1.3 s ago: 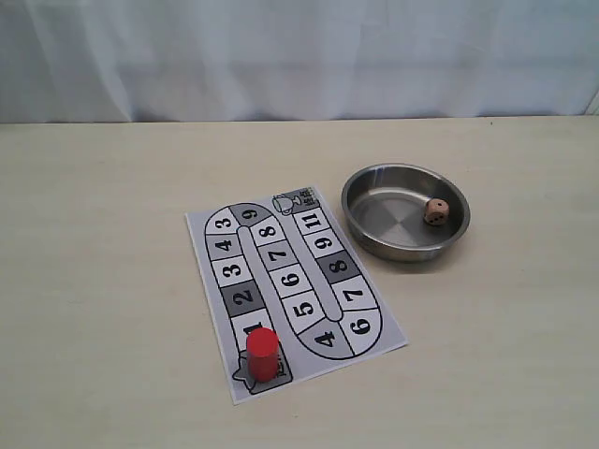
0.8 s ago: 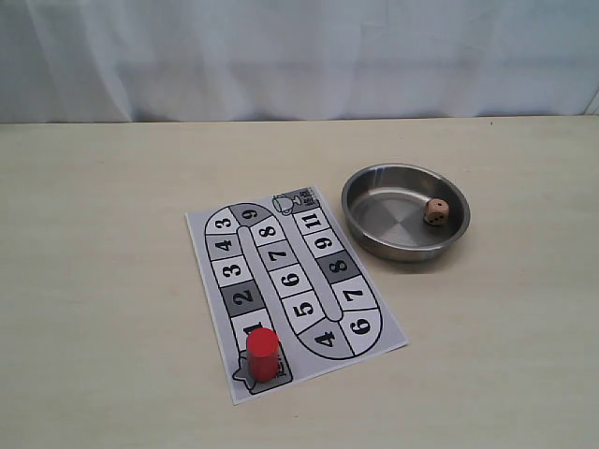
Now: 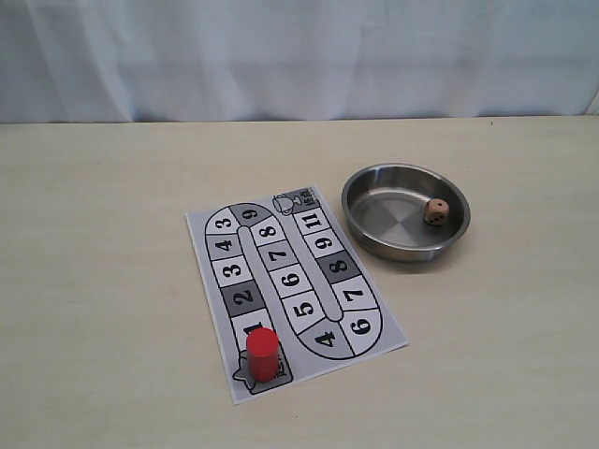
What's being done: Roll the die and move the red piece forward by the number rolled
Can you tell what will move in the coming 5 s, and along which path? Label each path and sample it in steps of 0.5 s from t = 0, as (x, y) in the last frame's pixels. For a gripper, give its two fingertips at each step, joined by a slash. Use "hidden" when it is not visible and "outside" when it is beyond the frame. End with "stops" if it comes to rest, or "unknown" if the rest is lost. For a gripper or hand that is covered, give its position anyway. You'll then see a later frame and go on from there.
wooden die: (436, 211) (436, 211) (436, 211) (436, 211) (436, 211) (436, 211) (435, 211) (430, 208) (425, 204) (441, 193) (513, 197)
robot's right gripper: outside outside (531, 133)/(582, 123) (444, 168)/(483, 145) (428, 202)/(449, 170) (412, 221)/(426, 187) (428, 229)/(437, 191) (432, 227)/(437, 201) (429, 224)/(434, 203) (408, 164)/(428, 153) (491, 199)/(522, 193)

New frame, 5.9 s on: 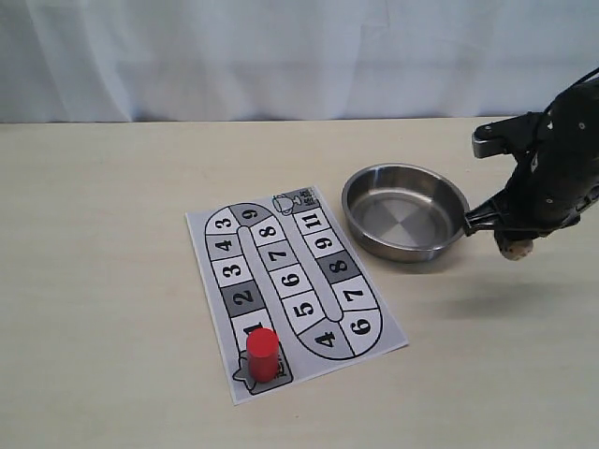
wooden die: (515, 245) (465, 264) (415, 282) (395, 290) stops
robot's right gripper: (499, 241)/(531, 232) (472, 254)/(543, 228) (503, 259)/(565, 232) (519, 266)/(523, 265) (467, 272)/(470, 271) (414, 297)/(417, 296) (415, 314)/(418, 312) (437, 323)/(440, 322) (407, 296)/(413, 291) (281, 323)/(318, 287) (240, 353)/(275, 311)

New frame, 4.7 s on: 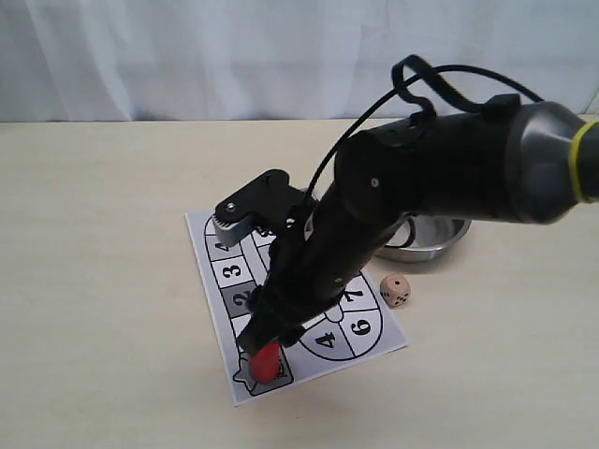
red cylindrical game piece: (262, 355) (262, 355) (262, 355) (262, 355) (264, 355) (253, 321) (248, 308) (247, 313) stops
robot's right gripper: (258, 337)/(295, 298) (239, 358)/(274, 316) (235, 358)/(271, 317) (235, 358)/(271, 317) (240, 378)/(275, 338) (231, 324)/(255, 297) (232, 337)/(256, 313) (217, 337)/(256, 300) (210, 296)/(245, 267) (282, 231)/(285, 229) (387, 198)/(390, 197)

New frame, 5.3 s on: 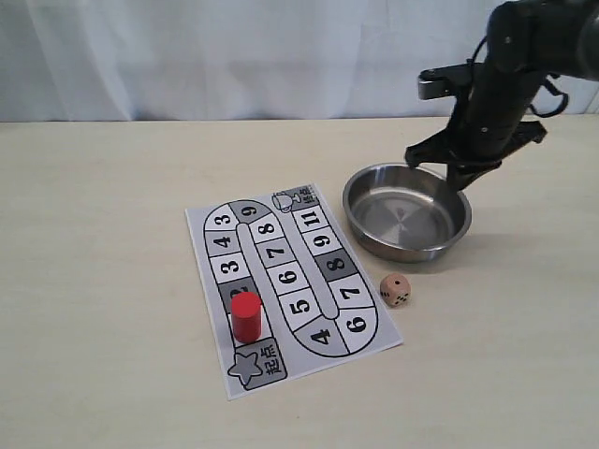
robot's right gripper: (453, 187)/(456, 187) (486, 189)/(489, 189) (504, 204)/(508, 203) (560, 155)/(564, 155) outside outside outside outside outside outside outside

